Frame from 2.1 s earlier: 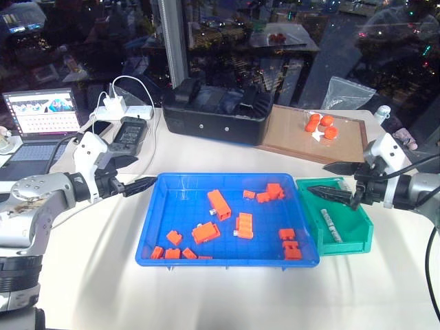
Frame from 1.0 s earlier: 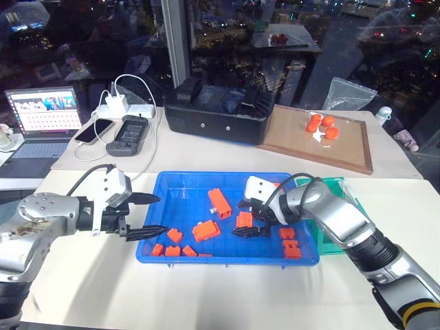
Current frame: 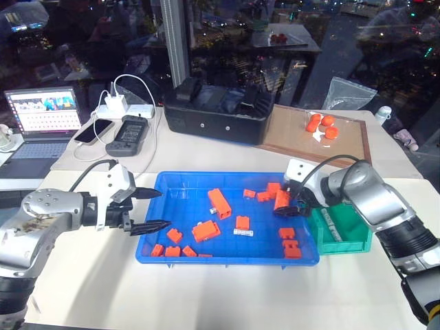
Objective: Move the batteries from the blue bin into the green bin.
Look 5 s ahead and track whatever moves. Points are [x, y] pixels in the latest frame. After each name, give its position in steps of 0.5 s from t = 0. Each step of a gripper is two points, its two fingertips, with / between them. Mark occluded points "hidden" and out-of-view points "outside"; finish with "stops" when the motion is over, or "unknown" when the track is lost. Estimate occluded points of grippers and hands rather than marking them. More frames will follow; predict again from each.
white battery: [243, 232] [242, 232] [242, 231] [243, 230] [243, 229] [243, 228] [243, 228] hidden hidden hidden [316, 204]
small orange brick: [242, 222] [241, 222] [242, 221] [241, 219] [238, 217] [238, 217] [237, 215] [238, 211] [237, 211] [233, 210] [232, 210]
left gripper: [163, 194]/[172, 223] [164, 192]/[172, 221] [164, 193]/[172, 222] [163, 194]/[172, 222] [162, 192]/[170, 221] [162, 192]/[170, 220] [162, 191]/[171, 219] [165, 187]/[174, 215] [174, 175]/[183, 203] [181, 164]/[190, 191] [168, 168]/[180, 194]
right gripper: [280, 190]/[273, 211] [262, 197]/[257, 224] [249, 209]/[247, 237] [251, 209]/[248, 236] [252, 202]/[248, 231] [239, 219]/[237, 248] [240, 223]/[241, 243] [257, 201]/[256, 207] [286, 178]/[283, 184] [318, 182]/[313, 191] [292, 158]/[278, 182]

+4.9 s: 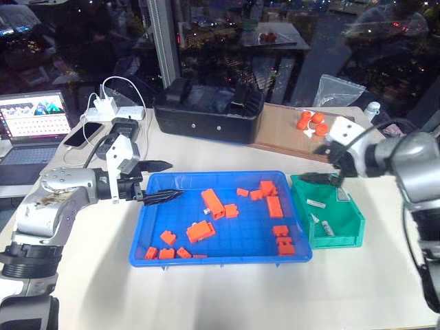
white battery: [210, 209] [213, 208] [212, 209] [212, 209] [212, 208] [215, 208] hidden hidden hidden [320, 214] [315, 210]
small orange brick: [231, 210] [234, 210] [237, 209] [238, 208] [238, 208] [241, 209] hidden hidden [247, 208] [242, 207] [239, 207]
long orange brick: [213, 204] [216, 203] [217, 199] [231, 209] [254, 230] [258, 232] [256, 234] [257, 234] [260, 233] [256, 232] [253, 232]
flat orange brick: [199, 231] [201, 230] [198, 230] [197, 230] [197, 231] [199, 230] [197, 245] [197, 247] [200, 247] [196, 248] [193, 249]
small orange brick: [208, 230] [210, 229] [206, 229] [206, 230] [206, 230] [208, 230] [216, 239] [216, 239] [219, 239] [214, 240] [212, 241]
left gripper: [173, 166]/[184, 192] [150, 175]/[163, 201] [149, 174]/[163, 200] [155, 172]/[168, 199] [164, 171]/[176, 197] [162, 172]/[175, 197] [162, 168]/[174, 195] [166, 168]/[177, 195] [174, 166]/[185, 193] [192, 165]/[198, 193] [165, 174]/[174, 200]
right gripper: [313, 152]/[298, 177] [208, 181]/[195, 199] [208, 183]/[207, 201] [224, 192]/[222, 211] [251, 208]/[243, 230] [210, 192]/[201, 210] [207, 210]/[204, 214] [217, 203]/[215, 207] [253, 168]/[250, 172] [313, 193]/[307, 203] [265, 165]/[247, 186]

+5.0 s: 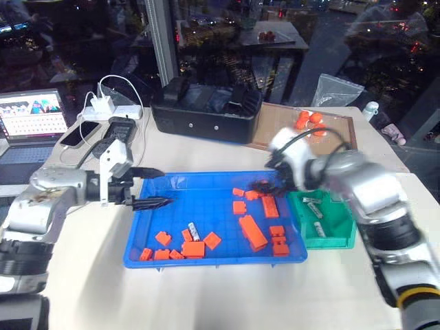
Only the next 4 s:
white battery: [311, 201] [317, 201] [312, 200] [313, 200] [314, 201] [314, 201] [312, 200] [315, 201] [320, 203]
white battery: [315, 210] [322, 211] [317, 209] [318, 210] [319, 210] [319, 210] [317, 210] [320, 210] [326, 213]
white battery: [194, 232] [199, 230] [192, 232] [193, 231] [204, 231] [216, 234] [214, 234] [217, 224] [282, 164]
small orange brick: [212, 241] [217, 239] [213, 239] [214, 239] [214, 239] [225, 243] [224, 243] [237, 245] [241, 245]
left gripper: [165, 174]/[174, 200] [155, 182]/[164, 209] [153, 181]/[164, 208] [153, 181]/[164, 208] [153, 180]/[164, 207] [157, 179]/[167, 206] [160, 179]/[170, 205] [162, 179]/[171, 205] [189, 168]/[193, 199]
right gripper: [265, 165]/[247, 186] [201, 201]/[192, 226] [200, 208]/[195, 231] [192, 210]/[189, 234] [197, 221]/[201, 232] [207, 201]/[208, 205] [212, 219]/[208, 240] [213, 222]/[211, 228] [277, 163]/[275, 168]

